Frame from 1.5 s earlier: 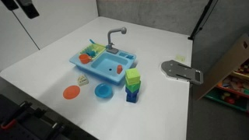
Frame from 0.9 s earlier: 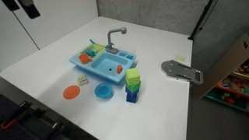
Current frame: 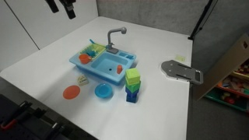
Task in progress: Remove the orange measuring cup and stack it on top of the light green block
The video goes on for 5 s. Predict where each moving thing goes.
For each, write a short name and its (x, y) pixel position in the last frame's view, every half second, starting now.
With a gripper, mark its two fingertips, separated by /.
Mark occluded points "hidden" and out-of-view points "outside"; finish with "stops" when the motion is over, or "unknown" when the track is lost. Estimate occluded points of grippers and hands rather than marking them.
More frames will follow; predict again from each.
gripper: (72, 19)/(57, 14) (90, 31)/(78, 26) (104, 47)/(93, 41) (109, 51)/(98, 45) (110, 51)/(100, 46) (115, 55)/(103, 50) (119, 59)/(107, 56) (123, 63)/(111, 61) (125, 64)/(113, 61) (127, 63)/(115, 61) (128, 65)/(116, 63)

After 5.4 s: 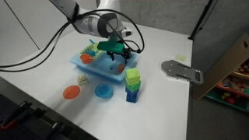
small orange cup: (121, 68) (121, 68) (121, 68) (121, 68) (121, 68) (121, 68) (120, 66) (122, 59) (124, 51) (128, 47) (136, 57)
gripper: (126, 63)/(114, 61) (124, 65)/(112, 63) (123, 67)/(111, 64) (122, 67)/(110, 65) (123, 68)/(111, 65) (123, 68)/(115, 66) (122, 66)/(118, 65) (124, 57)/(118, 56) (125, 48)/(119, 47) (131, 46)/(125, 45) (141, 56)/(134, 53)

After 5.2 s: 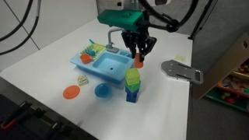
small orange cup: (139, 61) (136, 68) (133, 69) stops
gripper: (141, 61)/(135, 58) (139, 70)/(132, 66) (136, 71)/(129, 67) (136, 68)/(130, 64) (134, 68)/(128, 64) (135, 68)/(129, 65) (136, 70)/(130, 66) (141, 68)/(126, 60) (137, 59)/(121, 52) (120, 49)/(104, 44) (91, 41)/(74, 37)

